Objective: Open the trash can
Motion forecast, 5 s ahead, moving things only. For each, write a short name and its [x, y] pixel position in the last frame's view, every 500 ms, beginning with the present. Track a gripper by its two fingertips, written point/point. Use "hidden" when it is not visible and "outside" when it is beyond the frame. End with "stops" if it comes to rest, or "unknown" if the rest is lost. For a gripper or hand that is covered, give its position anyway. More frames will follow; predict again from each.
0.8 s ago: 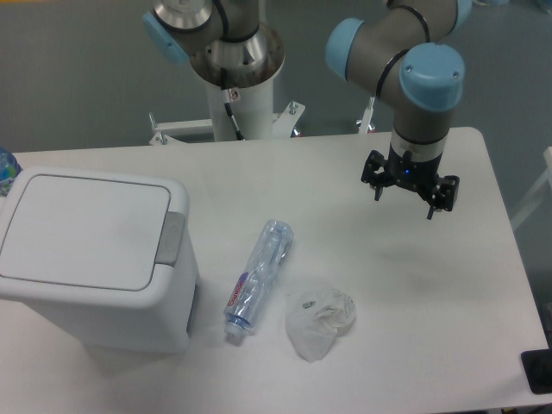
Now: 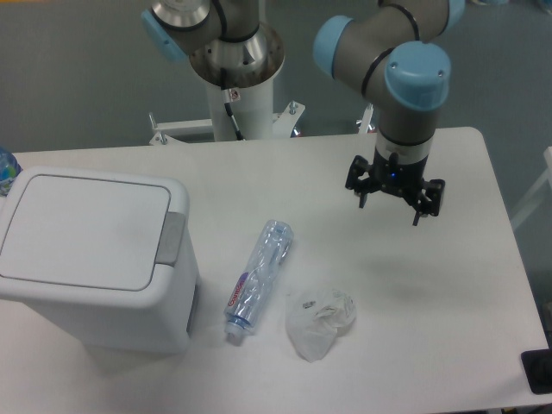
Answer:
white trash can lid: [84, 232] [84, 232] [84, 232] [84, 232] [84, 232] [84, 232] [84, 232] [58, 218] [16, 196] [10, 200] [10, 200]
gripper: [413, 230]/[363, 214] [387, 245]/[330, 237] [359, 263]/[294, 257] [280, 275]/[213, 258] [246, 265]/[176, 252] [238, 266]/[171, 252] [239, 269]/[172, 255] [237, 271]/[171, 258] [236, 271]/[170, 258] [240, 271]/[172, 258] [364, 271]/[298, 269]

